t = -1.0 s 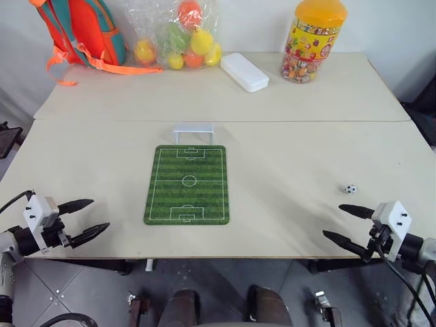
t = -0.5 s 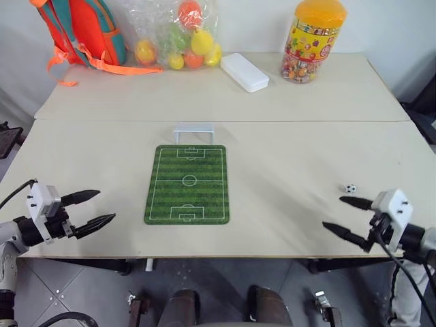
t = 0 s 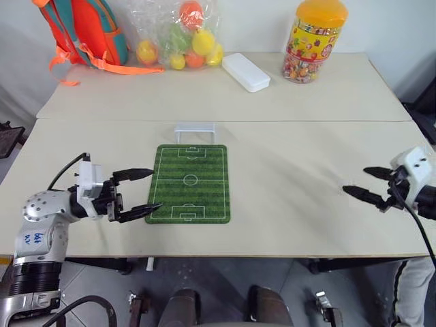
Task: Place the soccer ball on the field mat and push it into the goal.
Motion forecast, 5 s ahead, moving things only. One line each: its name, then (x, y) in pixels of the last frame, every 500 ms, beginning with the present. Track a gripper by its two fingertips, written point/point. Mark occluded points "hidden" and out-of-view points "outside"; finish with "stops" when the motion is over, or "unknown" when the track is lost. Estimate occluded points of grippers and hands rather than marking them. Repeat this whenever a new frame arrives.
small soccer ball: hidden (345, 185) (342, 181) (313, 172) (212, 185) (174, 213) (173, 214) (172, 215) (173, 215) (170, 216) (167, 189)
left gripper: (155, 172)/(162, 204) (160, 177)/(166, 210) (159, 176)/(166, 210) (151, 176)/(159, 209) (130, 194)/(139, 225) (122, 209)/(130, 241) (121, 202)/(130, 234) (120, 196)/(131, 227) (121, 196)/(130, 228) (119, 207)/(126, 240) (112, 209)/(121, 242)
right gripper: (363, 170)/(342, 187) (353, 174)/(334, 189) (341, 173)/(327, 184) (306, 168)/(302, 176) (205, 180)/(204, 191) (167, 206)/(165, 219) (165, 203)/(163, 223) (163, 201)/(162, 227) (162, 209)/(161, 223) (160, 226)/(160, 231) (161, 193)/(162, 197)

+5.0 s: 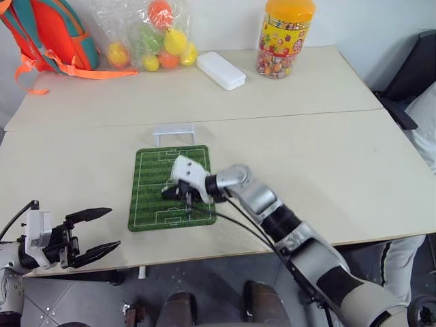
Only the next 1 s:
small soccer ball: (167, 189) (161, 140) (170, 135)
left gripper: (112, 209)/(121, 242) (110, 188)/(123, 217) (69, 178)/(95, 194)
right gripper: (161, 193)/(162, 197) (176, 139)/(176, 143) (234, 168)/(233, 175)

